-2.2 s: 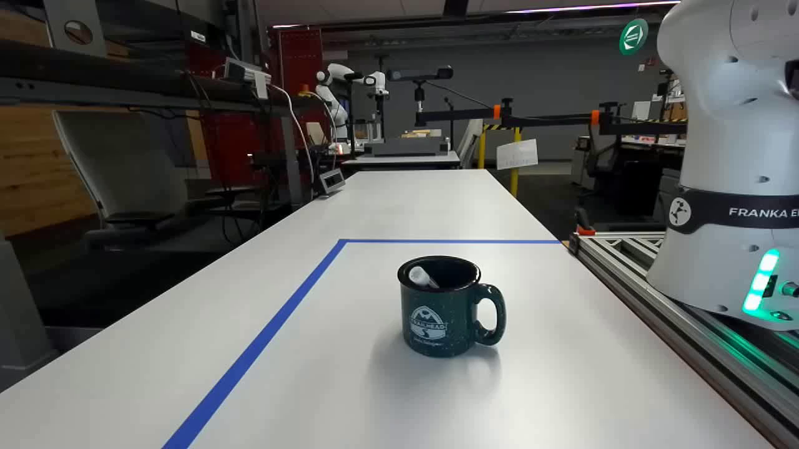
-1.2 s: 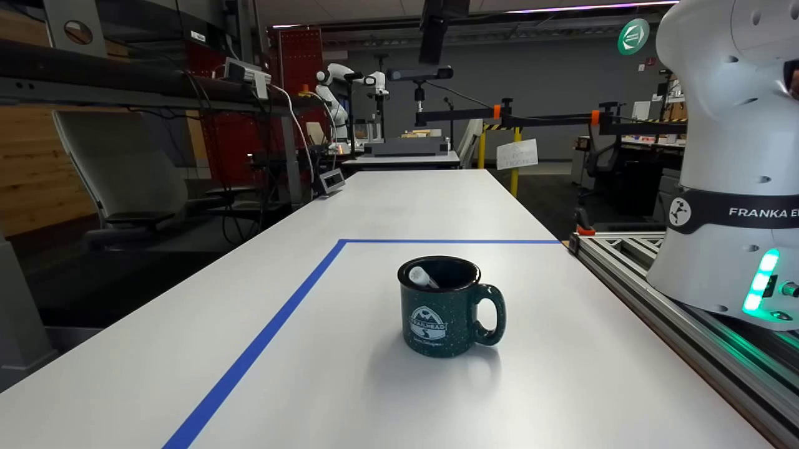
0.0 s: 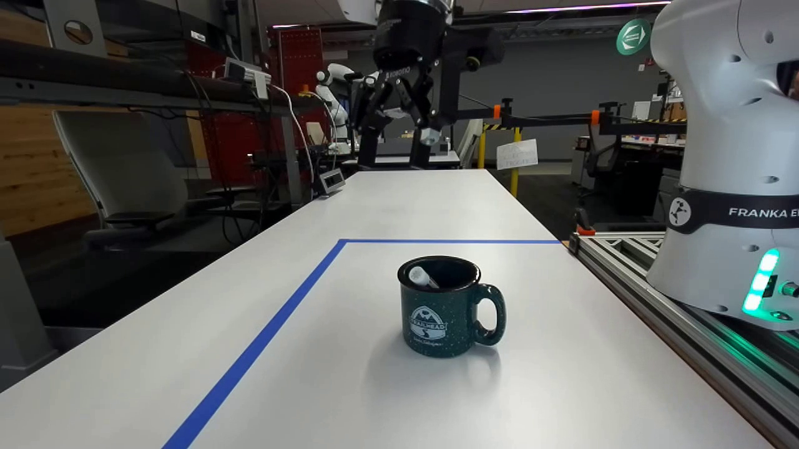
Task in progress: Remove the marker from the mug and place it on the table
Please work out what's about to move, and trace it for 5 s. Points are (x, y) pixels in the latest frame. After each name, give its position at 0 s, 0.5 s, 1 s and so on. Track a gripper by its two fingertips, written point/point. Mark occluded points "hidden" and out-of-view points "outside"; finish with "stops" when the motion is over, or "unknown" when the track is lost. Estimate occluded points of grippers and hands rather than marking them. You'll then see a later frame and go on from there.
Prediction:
gripper: (367, 167)/(416, 169) (376, 205)/(432, 209) (384, 232)/(444, 237) (384, 248)/(444, 254) (384, 248)/(444, 256) (383, 247)/(442, 254) (389, 253)/(436, 259) (399, 262)/(433, 267) (410, 266)/(439, 269) (418, 280)/(450, 283) (419, 287)/(451, 289)

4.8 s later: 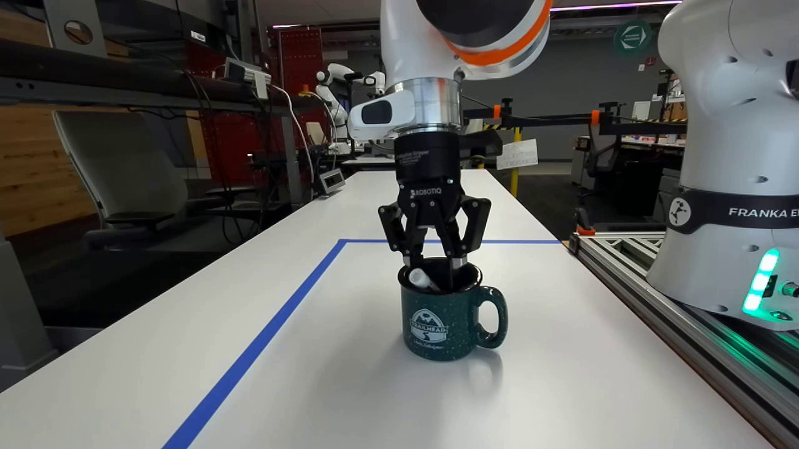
red and white marker: (433, 293) (440, 284) (448, 274) (452, 262) (422, 202) (386, 210) (388, 247) (381, 277) (366, 302) (359, 312) (355, 312)
gripper: (420, 286)/(453, 288) (422, 290)/(447, 292) (433, 295)/(448, 295) (447, 263)/(462, 261) (413, 200)/(429, 200) (376, 206)/(390, 209) (384, 251)/(396, 254) (372, 275)/(383, 278) (356, 288)/(366, 290) (338, 287)/(373, 293) (340, 254)/(383, 262)

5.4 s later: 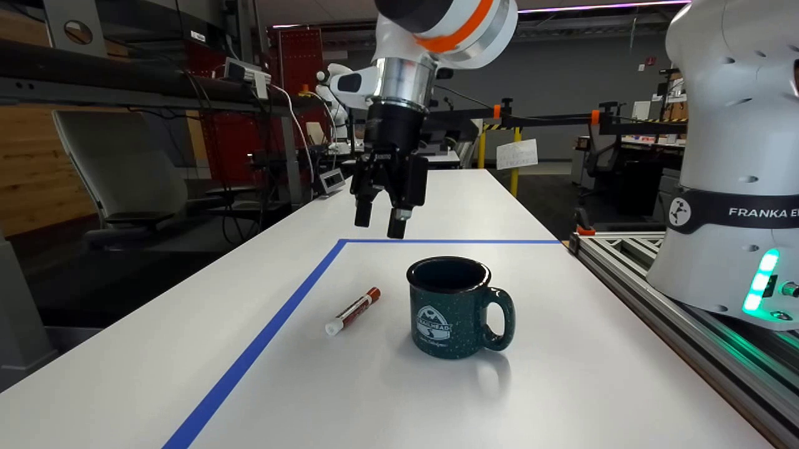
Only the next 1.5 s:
gripper: (362, 228)/(395, 239) (386, 214)/(407, 227) (397, 185)/(413, 192) (389, 163)/(398, 170)

